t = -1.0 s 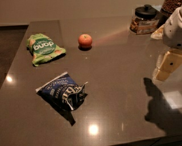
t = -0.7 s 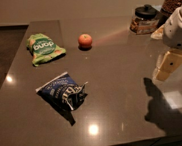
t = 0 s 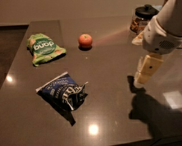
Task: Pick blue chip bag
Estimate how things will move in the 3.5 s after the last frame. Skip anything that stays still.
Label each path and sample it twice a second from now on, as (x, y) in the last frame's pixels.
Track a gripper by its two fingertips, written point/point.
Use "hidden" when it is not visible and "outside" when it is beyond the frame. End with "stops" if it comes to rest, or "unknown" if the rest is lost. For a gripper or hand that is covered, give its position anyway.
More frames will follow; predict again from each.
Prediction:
blue chip bag: (64, 92) (64, 92) (64, 92) (63, 92) (61, 93) (58, 94) (59, 86) (61, 73)
robot gripper: (138, 86)/(133, 42) (119, 90)/(113, 47) (103, 97)/(98, 55) (90, 103)/(85, 64) (79, 105)/(76, 76) (68, 107)/(67, 87) (66, 97)/(65, 83) (69, 80)/(67, 71)

